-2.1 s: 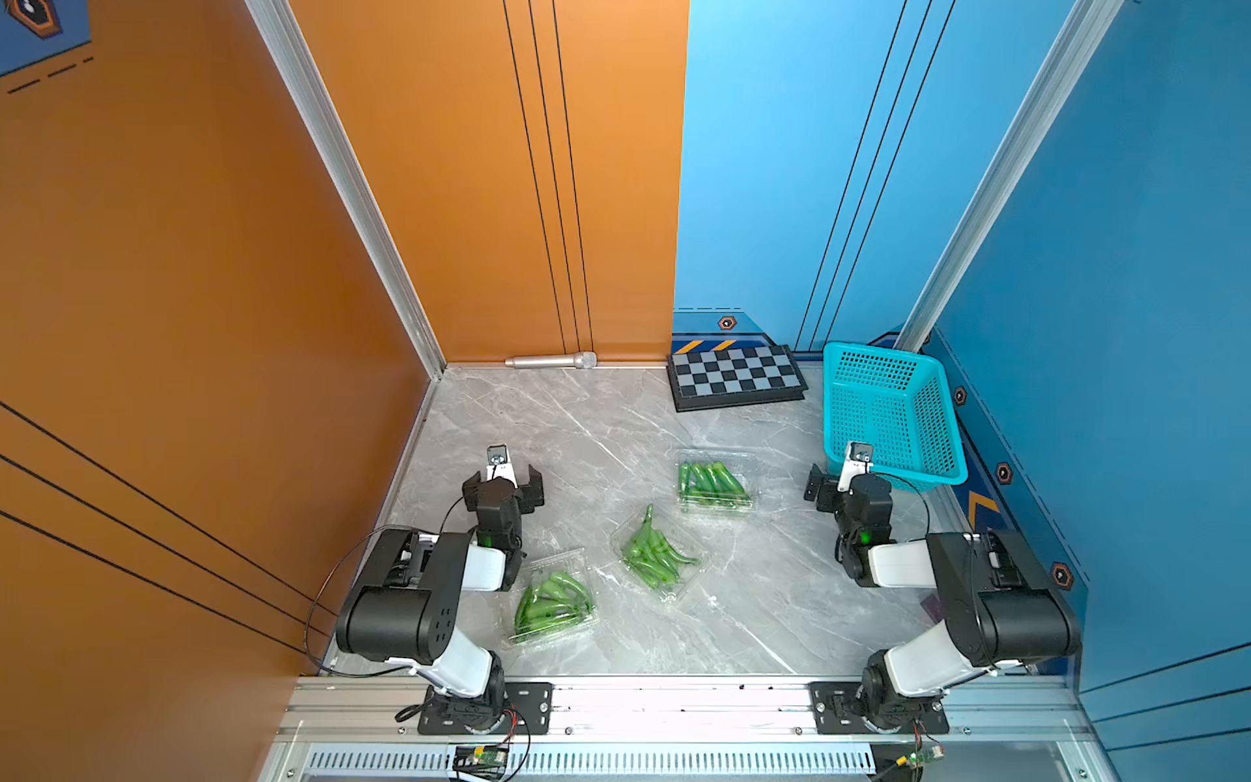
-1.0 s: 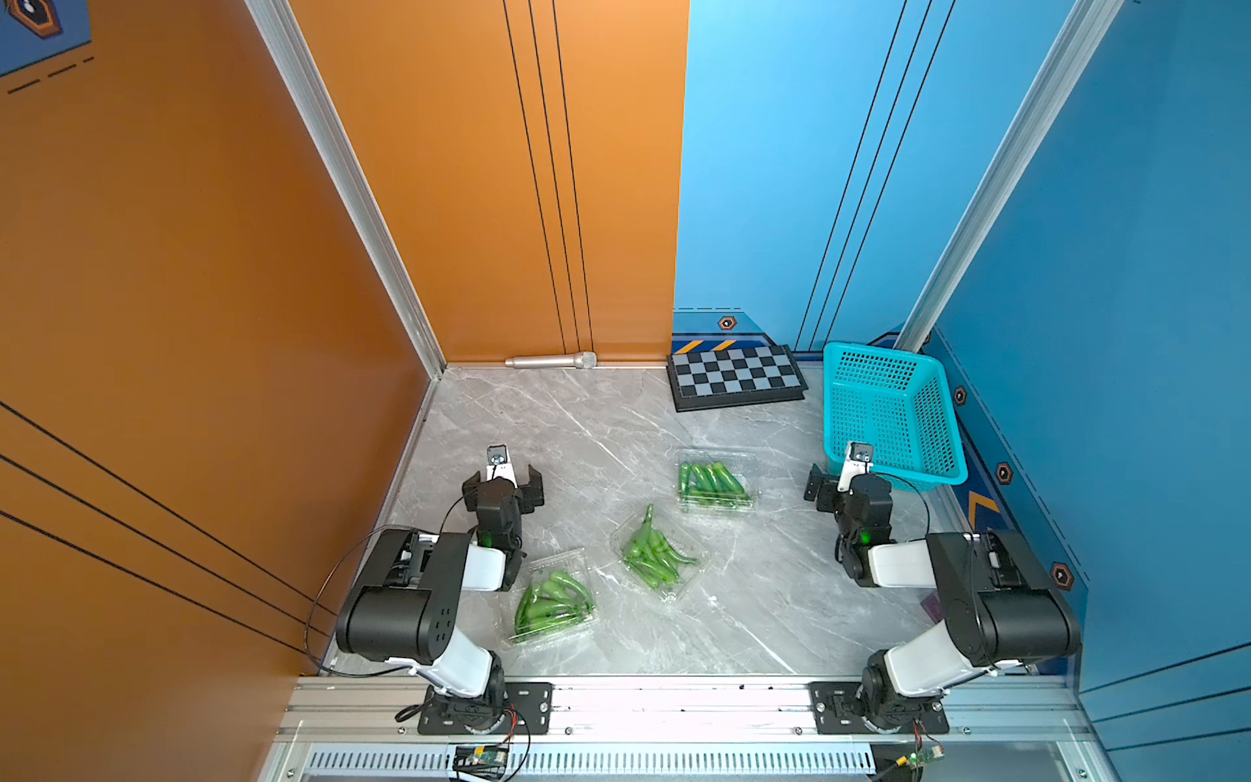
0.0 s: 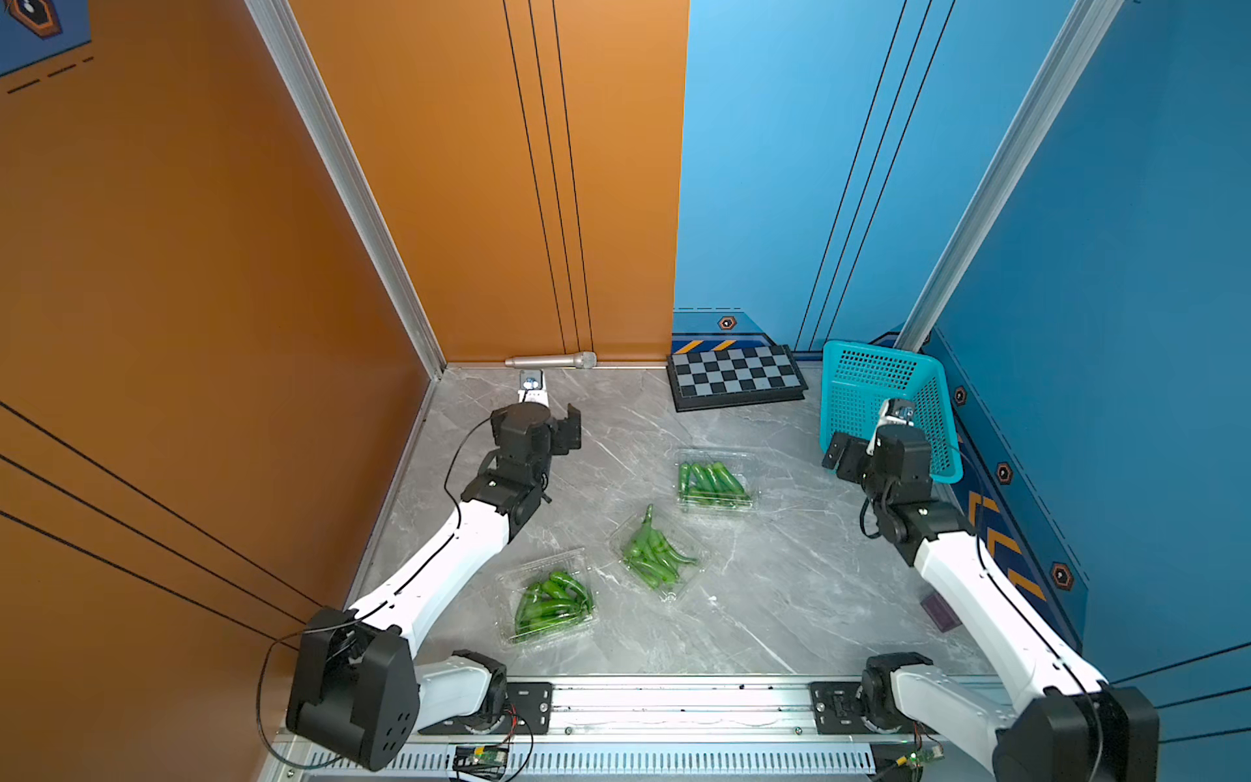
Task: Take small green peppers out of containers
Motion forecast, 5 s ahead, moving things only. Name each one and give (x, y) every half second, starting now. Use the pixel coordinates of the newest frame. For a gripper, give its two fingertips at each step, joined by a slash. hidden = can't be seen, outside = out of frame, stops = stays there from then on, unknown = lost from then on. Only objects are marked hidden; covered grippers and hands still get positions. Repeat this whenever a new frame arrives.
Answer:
teal plastic basket: (889, 411) (888, 412) (887, 413) (887, 413) (887, 414) (889, 420) (860, 448) (846, 461) (807, 405) (727, 410) (647, 416)
robot's left gripper: (516, 409)/(568, 408) (564, 419)/(611, 418) (563, 430)/(610, 427) (558, 435)/(604, 431) (551, 438)/(597, 433) (543, 443)/(590, 437) (536, 459)/(583, 452) (532, 465)/(579, 456) (519, 470)/(566, 459) (495, 479)/(543, 462) (485, 495)/(532, 474)
robot's right gripper: (835, 437)/(888, 452) (828, 403)/(870, 416) (817, 407)/(855, 419) (814, 418)/(838, 424) (819, 424)/(827, 426) (821, 434)/(827, 434) (792, 460)/(798, 461) (784, 473)/(790, 473) (752, 430)/(758, 429) (673, 423)/(678, 420) (604, 457)/(606, 451)

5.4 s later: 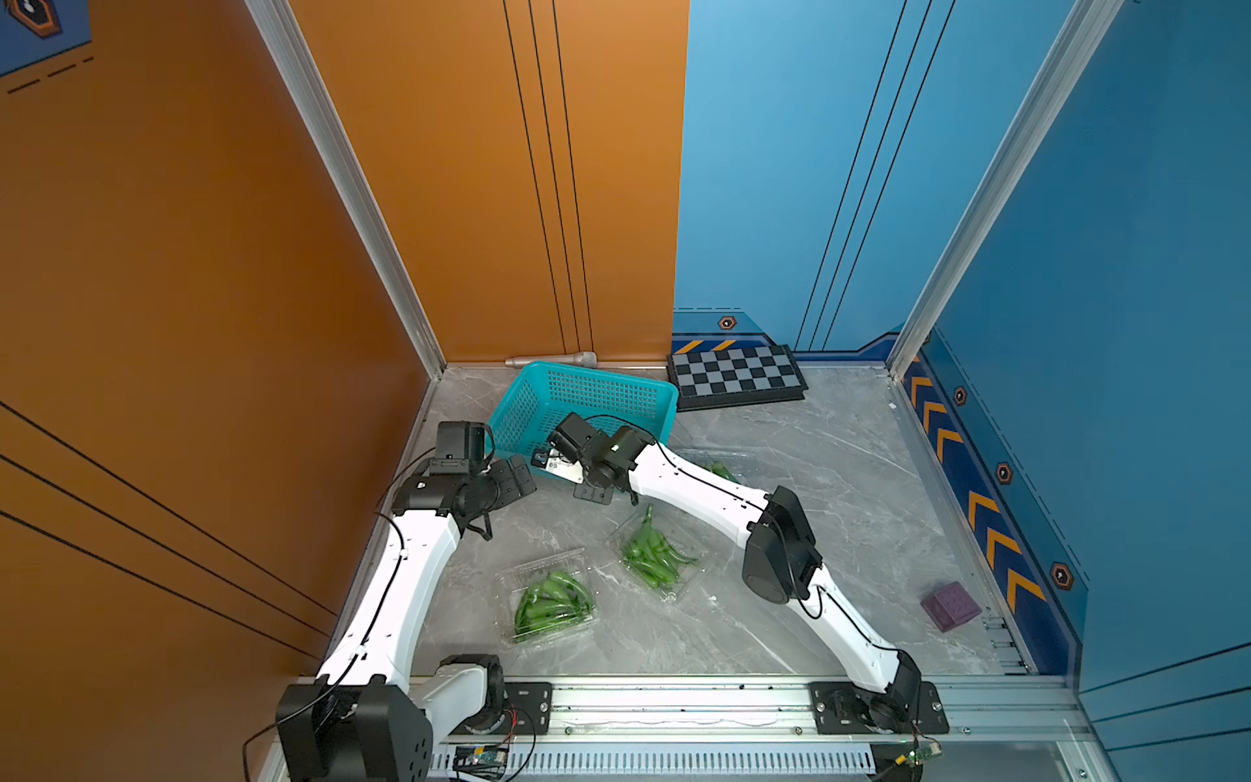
teal plastic basket: (582, 420) (571, 430) (566, 435) (563, 436) stops
clear clamshell pepper container: (713, 481) (713, 481) (713, 481) (713, 481) (713, 481) (713, 481) (713, 481) (715, 481) (724, 481) (743, 480) (749, 479)
small green pepper: hidden (704, 479) (704, 479) (704, 479) (704, 479) (704, 479) (704, 479) (705, 480) (714, 481) (733, 480) (739, 477)
small green pepper: (715, 479) (715, 479) (715, 479) (715, 479) (715, 479) (715, 479) (715, 479) (717, 480) (726, 481) (745, 480) (751, 477)
small green pepper: hidden hidden hidden hidden (690, 479) (690, 479) (690, 479) (691, 480) (700, 481) (719, 480) (725, 477)
robot's left gripper: (480, 500)/(527, 477) (476, 506)/(522, 482) (473, 508)/(520, 483) (484, 499)/(532, 478) (608, 456)/(655, 457) (668, 464)/(710, 463) (671, 471)/(712, 467) (671, 483)/(713, 481) (691, 475)/(734, 475) (714, 477)/(757, 478) (676, 463)/(718, 460)
robot's right gripper: (591, 478)/(592, 472) (579, 486)/(580, 481) (573, 499)/(579, 473) (593, 467)/(608, 430) (740, 449)/(779, 442) (771, 459)/(798, 476) (764, 451)/(785, 472) (776, 453)/(794, 477) (787, 456)/(803, 480) (805, 451)/(820, 476) (794, 456)/(810, 481)

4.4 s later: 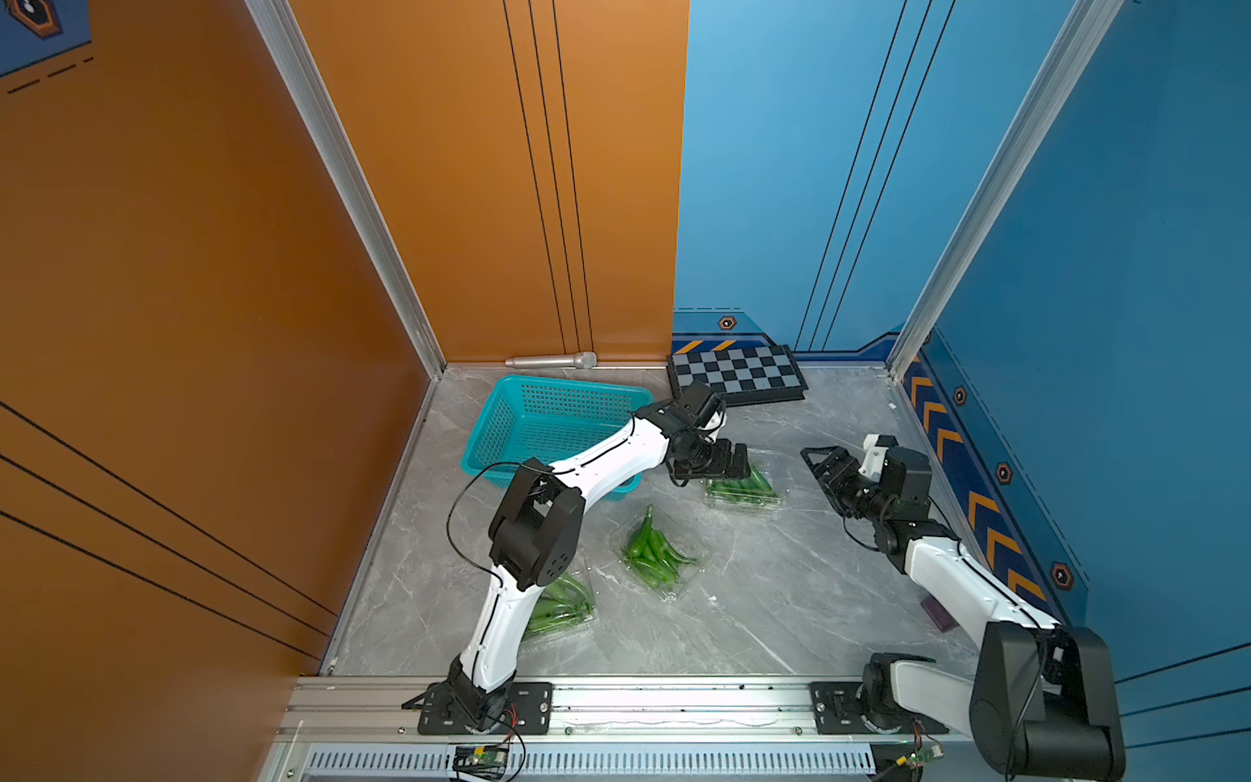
robot's left gripper: (707, 474)/(749, 474) (683, 469)/(726, 467) (669, 476)/(707, 472) (658, 478)/(692, 473) (673, 478)/(703, 474) (683, 481)/(710, 478) (686, 481)/(706, 478) (688, 482)/(708, 480) (690, 482)/(709, 480) (695, 482)/(715, 479) (703, 483)/(710, 481)
robot's right gripper: (803, 452)/(817, 477) (800, 457)/(815, 482) (790, 449)/(805, 474) (786, 444)/(799, 470) (783, 440)/(795, 466) (782, 437)/(793, 463) (782, 438)/(793, 464) (779, 439)/(790, 465) stops

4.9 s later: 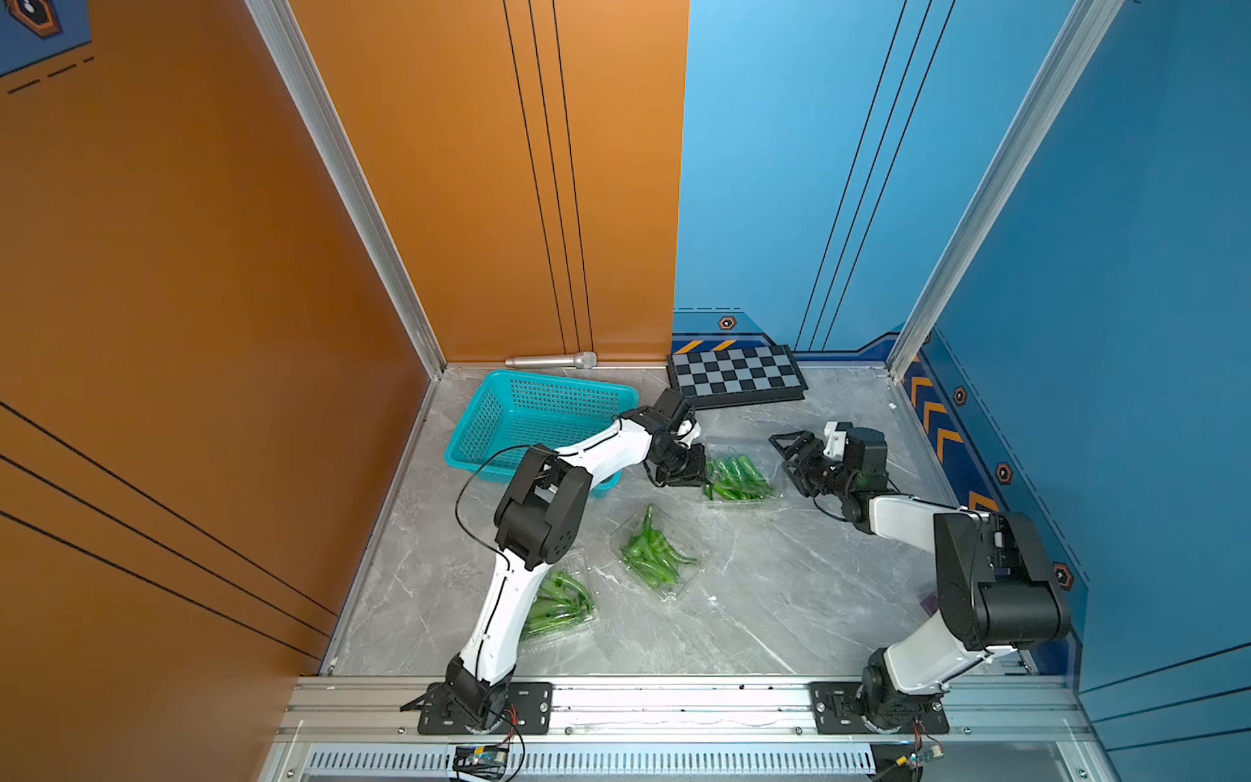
robot's left gripper: (703, 483)/(711, 482) (701, 480)/(705, 479) (702, 480)/(705, 479) (702, 480)/(705, 479) (703, 480)/(707, 480) (703, 480)/(706, 479) (702, 478)/(705, 478) (702, 478)/(704, 478) (697, 480)/(702, 479) (693, 480)/(701, 479) (686, 463)/(704, 462)
robot's right gripper: (771, 439)/(781, 463) (767, 451)/(798, 458) (751, 506)/(789, 493) (747, 511)/(782, 494) (734, 498)/(766, 481) (746, 490)/(769, 476) (763, 481)/(772, 476) (761, 464)/(777, 456) (754, 458)/(786, 443) (754, 443)/(790, 437) (754, 443)/(789, 441)

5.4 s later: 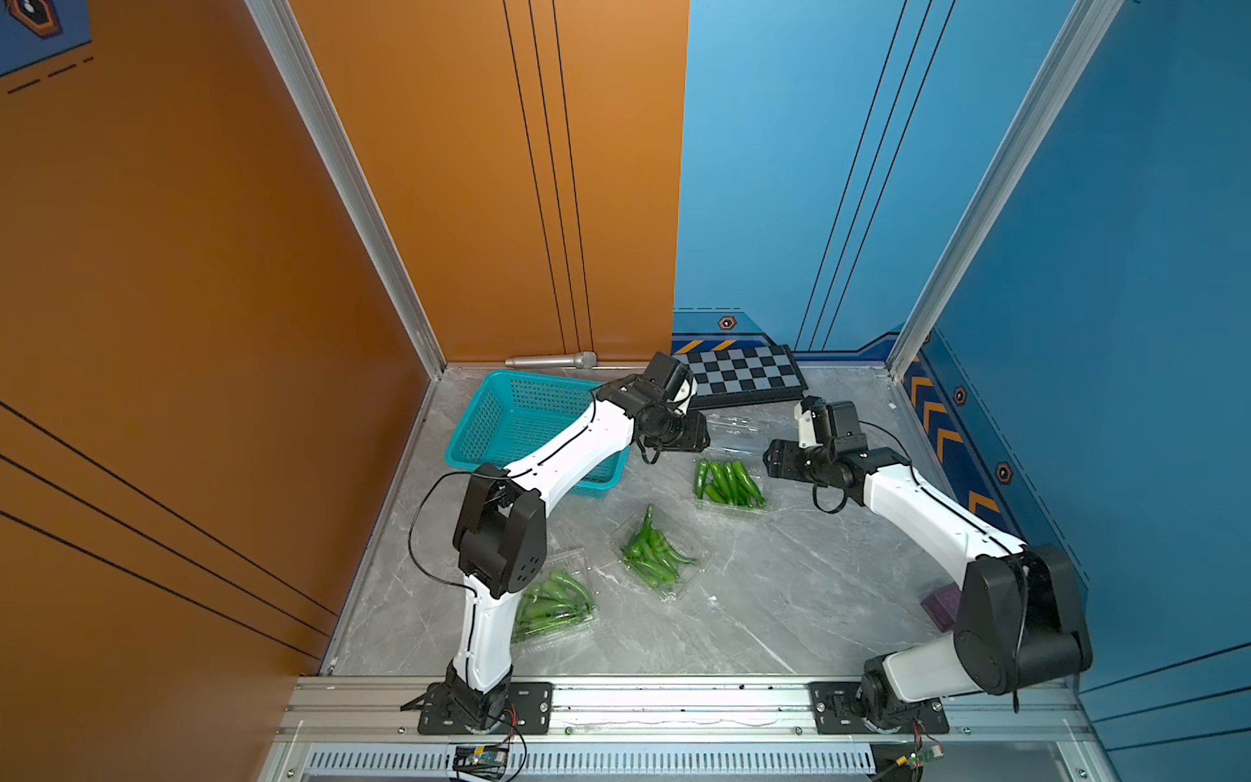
small green pepper: (721, 481) (721, 481) (721, 481) (721, 481) (720, 481) (716, 479) (713, 478) (707, 477) (698, 474) (661, 455) (592, 435)
small green pepper: (731, 481) (731, 481) (731, 481) (731, 481) (730, 481) (726, 479) (723, 478) (718, 477) (712, 474) (679, 456) (611, 433)
robot's left gripper: (686, 442)/(709, 443) (726, 462)/(747, 463) (732, 466)/(753, 467) (733, 468)/(753, 468) (733, 469)/(753, 470) (732, 471)/(751, 471) (736, 470)/(743, 469) (728, 473)/(736, 473) (720, 465)/(728, 465) (700, 447)/(708, 447) (591, 414)/(599, 412)
robot's right gripper: (765, 458)/(798, 462) (781, 473)/(806, 488) (772, 466)/(789, 481) (765, 471)/(780, 484) (757, 474)/(767, 484) (752, 477)/(760, 484) stops

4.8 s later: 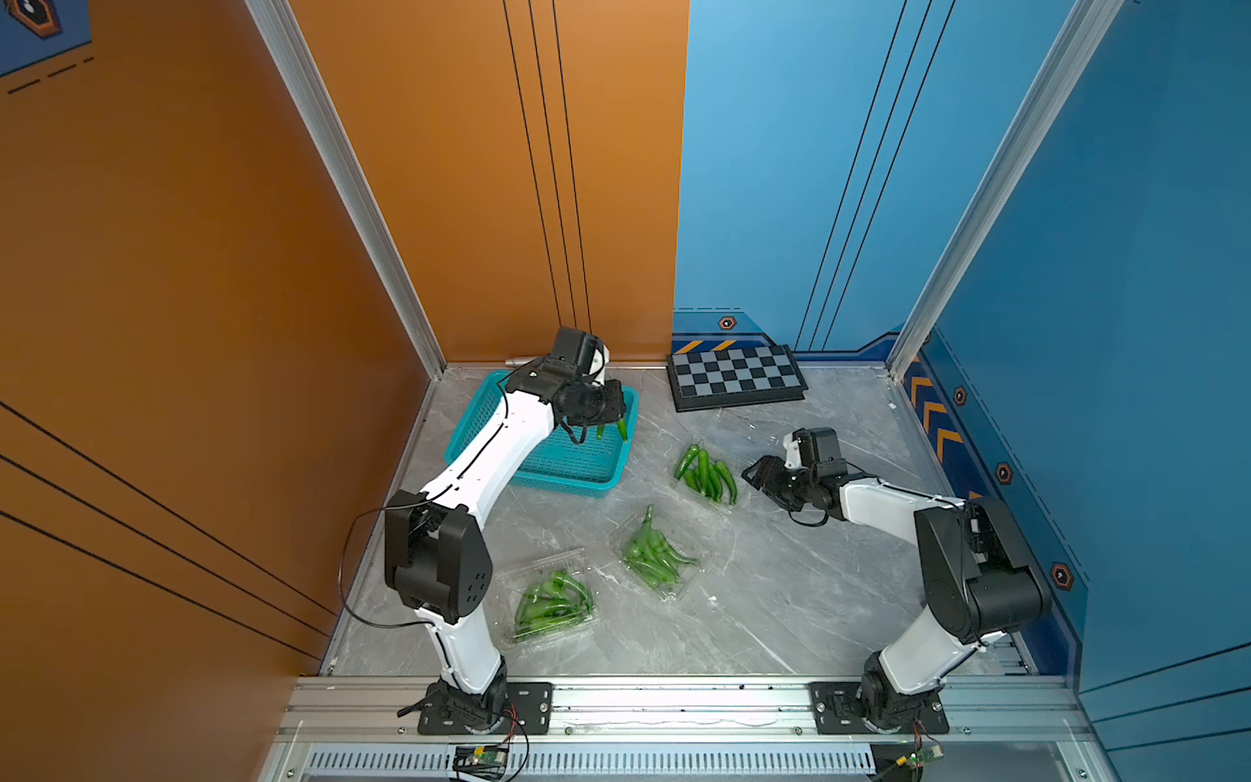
small green pepper: (600, 426) (577, 452) hidden hidden hidden (577, 448) (577, 448) (577, 448) (577, 448) hidden (577, 448)
small green pepper: (622, 424) (590, 452) (590, 450) hidden hidden (590, 450) (590, 450) (590, 450) (590, 450) hidden (590, 450)
small green pepper: (686, 461) (686, 461) (686, 461) (686, 463) (686, 463) (686, 463) (686, 463) (686, 464) (683, 465) (689, 462) (627, 427)
robot's left gripper: (618, 411)/(626, 409) (578, 438)/(590, 435) (597, 428)/(624, 425) (687, 454)/(711, 457) (696, 464)/(719, 468) (698, 465)/(720, 468) (699, 460)/(715, 462) (699, 463)/(710, 465) (698, 464)/(706, 465) (697, 446)/(705, 447) (632, 403)/(640, 403)

